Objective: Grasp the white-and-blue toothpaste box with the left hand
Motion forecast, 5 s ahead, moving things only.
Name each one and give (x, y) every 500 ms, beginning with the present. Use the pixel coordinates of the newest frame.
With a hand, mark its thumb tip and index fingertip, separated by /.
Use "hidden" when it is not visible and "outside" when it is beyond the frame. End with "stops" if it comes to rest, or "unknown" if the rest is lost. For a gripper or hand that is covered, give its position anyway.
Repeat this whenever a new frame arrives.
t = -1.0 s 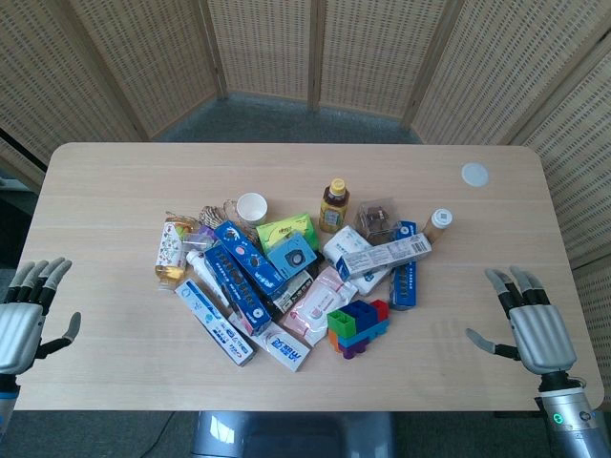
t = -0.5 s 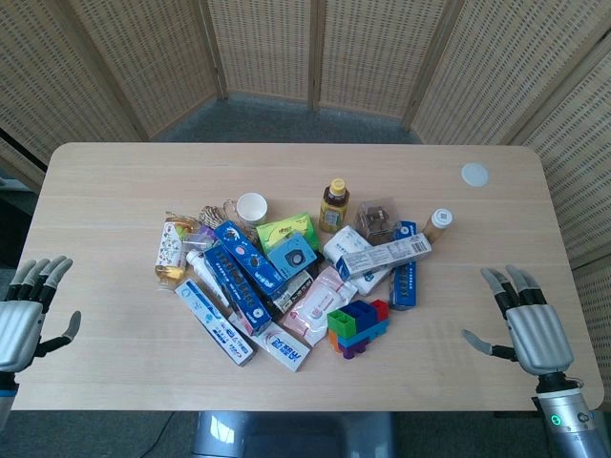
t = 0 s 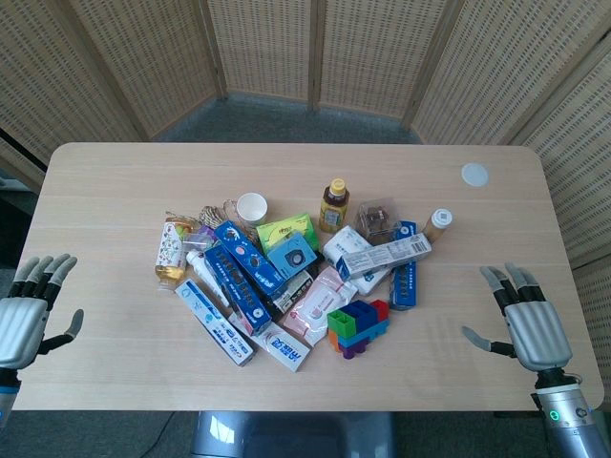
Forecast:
white-and-blue toothpaste box: (215, 323) (215, 323) (215, 323) (215, 323) (215, 323) (213, 334) (213, 338) (212, 340) (206, 331) (195, 290) (165, 240)
small teal box: (292, 257) (292, 257) (292, 257) (292, 257) (292, 257) (292, 257) (292, 257) (292, 257) (295, 253) (306, 254) (318, 274)
white Crest toothpaste tube: (272, 341) (272, 341) (272, 341) (272, 341) (272, 341) (272, 341) (272, 341) (272, 341) (274, 335) (276, 327) (276, 327)
dark bottle with white label: (293, 289) (293, 289) (293, 289) (293, 289) (293, 289) (293, 289) (293, 289) (293, 289) (296, 285) (300, 277) (300, 277)
left robot hand: (81, 310)/(75, 258) (118, 326)/(127, 273) (164, 344)/(173, 282) (189, 343)/(201, 284) (200, 346)/(212, 289) (183, 362)/(195, 303) (186, 366)/(202, 308) (184, 354)/(201, 321) (183, 340)/(195, 311) (173, 304)/(179, 275) (147, 261)/(147, 224)
right robot hand: (463, 327)/(481, 267) (464, 328)/(482, 265) (470, 327)/(491, 265) (477, 327)/(500, 264) (483, 328)/(507, 265) (478, 327)/(501, 263) (483, 327)/(508, 263) (487, 328)/(513, 263) (485, 327)/(510, 262) (480, 327)/(504, 262) (478, 326)/(502, 262)

